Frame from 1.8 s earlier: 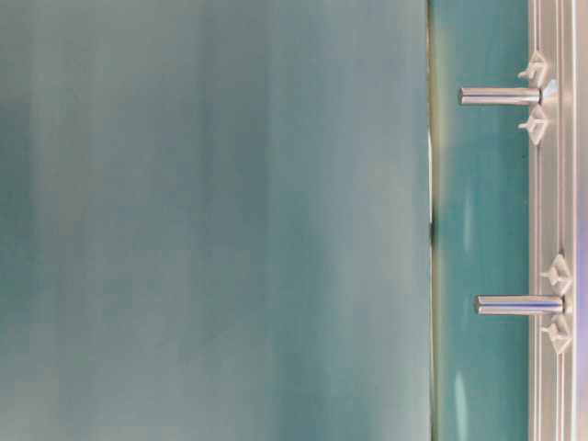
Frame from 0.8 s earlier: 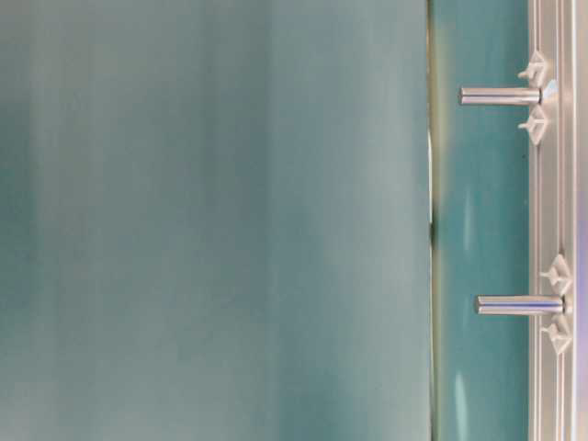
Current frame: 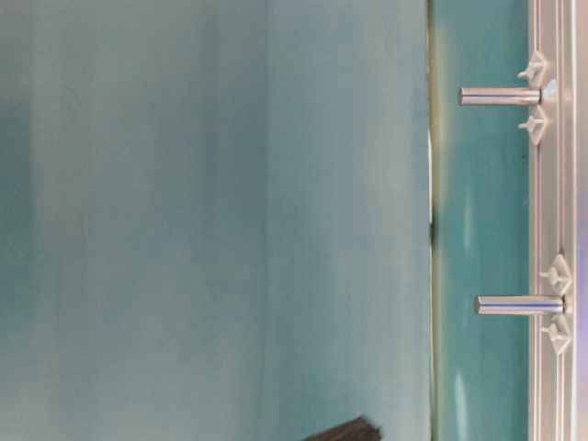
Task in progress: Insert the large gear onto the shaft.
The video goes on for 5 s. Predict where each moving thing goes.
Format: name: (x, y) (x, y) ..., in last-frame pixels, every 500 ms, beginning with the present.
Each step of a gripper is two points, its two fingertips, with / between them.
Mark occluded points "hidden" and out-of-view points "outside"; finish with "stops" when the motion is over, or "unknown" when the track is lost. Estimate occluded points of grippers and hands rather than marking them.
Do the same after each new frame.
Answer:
robot's left gripper: (329, 430)/(328, 434) (433, 356)/(434, 358) (550, 322)/(554, 324) outside outside outside outside outside outside outside outside

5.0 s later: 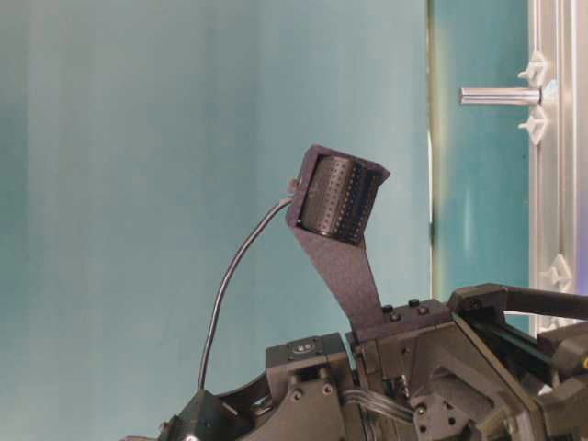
large blue gear: hidden hidden hidden (586, 299) (539, 266) (455, 210) (371, 153) (381, 118) (428, 100) (458, 92) (465, 90)
robot's left gripper: outside outside outside outside (524, 247)/outside (340, 183)/(361, 191) (300, 139)/(317, 141) (318, 103)/(339, 96) (361, 92)/(389, 83) (406, 86)/(441, 75) (408, 76)/(443, 62)

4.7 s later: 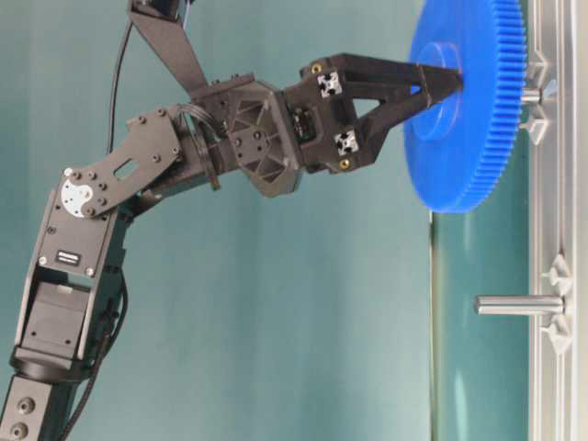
large blue gear: (466, 89) (465, 90) (464, 92) (464, 93) (464, 93) (468, 94) (488, 94) (509, 94) (526, 95) stops
robot's left gripper: (407, 76)/(442, 63) (406, 84)/(440, 70) (410, 97)/(444, 85) (409, 101)/(442, 91) (405, 94)/(438, 84) (395, 87)/(433, 74) (384, 74)/(418, 59) (385, 74)/(420, 60) (365, 70)/(396, 51) (329, 66)/(353, 45) (308, 70)/(328, 49)

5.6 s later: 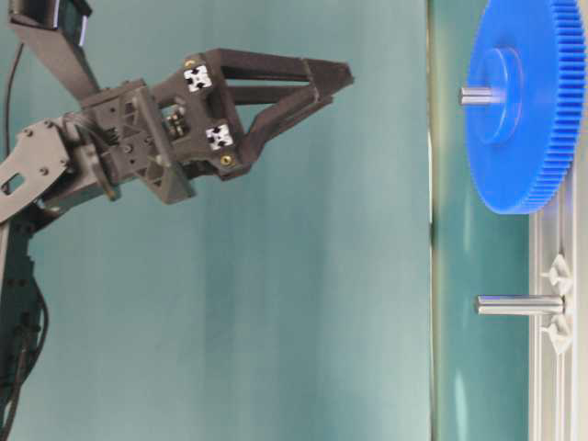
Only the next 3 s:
robot's left gripper: (307, 82)/(324, 59) (286, 83)/(297, 56) (273, 83)/(281, 55) (275, 85)/(283, 59) stops

